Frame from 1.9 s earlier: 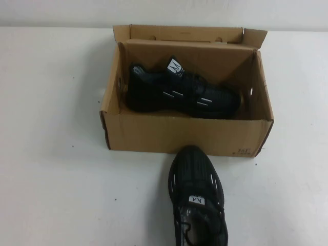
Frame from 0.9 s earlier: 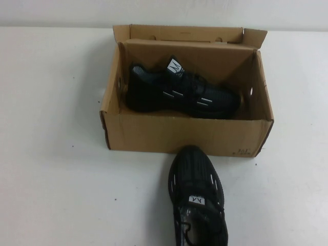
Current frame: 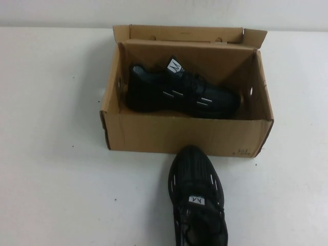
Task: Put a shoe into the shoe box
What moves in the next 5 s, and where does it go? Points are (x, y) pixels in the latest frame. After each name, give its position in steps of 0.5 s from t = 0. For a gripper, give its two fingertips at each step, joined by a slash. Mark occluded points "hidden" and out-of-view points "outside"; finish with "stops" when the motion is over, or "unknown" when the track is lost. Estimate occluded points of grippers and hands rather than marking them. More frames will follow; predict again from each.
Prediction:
robot's left gripper: outside outside outside outside (9, 156)/(9, 156) (13, 170)/(13, 170) (13, 171)/(13, 171) (13, 176)/(13, 176) (13, 179)/(13, 179) stops
robot's right gripper: outside outside outside (309, 131)/(311, 131) (218, 177)/(221, 177) (179, 224)/(198, 220) (166, 221)/(188, 218) (138, 228)/(162, 219) (163, 235)/(187, 227) (162, 237)/(186, 230) (160, 245)/(178, 240)

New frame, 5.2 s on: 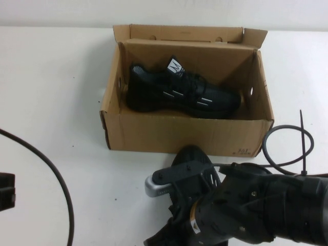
black sneaker: (198, 203) (208, 200) (209, 145) (212, 139) (216, 133) (214, 132) (206, 140) (197, 148) (197, 156) (194, 156) (191, 157)
robot's left gripper: (13, 180)/(13, 180) (22, 182)/(22, 182) (83, 177)/(83, 177) (138, 145)/(138, 145) (143, 126)/(151, 109) (148, 116)/(156, 88) (147, 108)/(153, 90) (149, 106)/(151, 99) (148, 106)/(151, 101) stops
robot's right gripper: (171, 243)/(175, 241) (193, 223)/(193, 222) (219, 159)/(219, 159) (251, 155)/(252, 154) (266, 147)/(266, 146) (229, 148)/(229, 147) (210, 158)/(210, 157) (198, 160)/(206, 143) (207, 117)/(246, 83) (213, 122)/(254, 141) (179, 117)/(213, 148)

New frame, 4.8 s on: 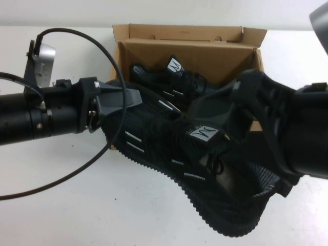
black sneaker: (192, 157) (190, 157) (186, 155) (180, 151) (205, 142) (242, 117) (265, 90) (232, 76) (199, 85) (188, 97) (176, 103)
cardboard shoe box: (187, 92) (187, 92) (187, 92) (187, 92) (187, 92) (187, 92) (187, 92) (188, 93) (188, 94) (187, 95) (179, 95)
robot's left gripper: (147, 104)/(150, 100) (147, 104)/(151, 100) (144, 101)/(148, 98) (142, 104)/(155, 88) (118, 91)/(132, 75) (89, 78)/(92, 73) (59, 74)/(59, 74) outside outside outside outside
robot's right gripper: (192, 111)/(226, 142) (150, 120)/(185, 148) (139, 125)/(155, 136) (139, 121)/(141, 122) (162, 112)/(164, 112) (215, 84)/(216, 84) (255, 43)/(256, 44) (203, 50)/(203, 51) (182, 61)/(183, 62) (178, 85)/(179, 86) (156, 97)/(162, 101)

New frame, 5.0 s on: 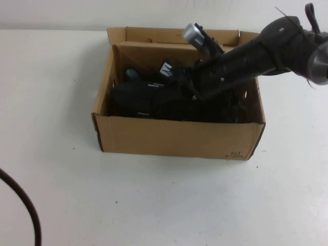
robot's right gripper: (156, 97)/(162, 101) (158, 100)/(174, 108) (163, 83)/(182, 89) (178, 60)/(199, 63) outside outside outside outside stops

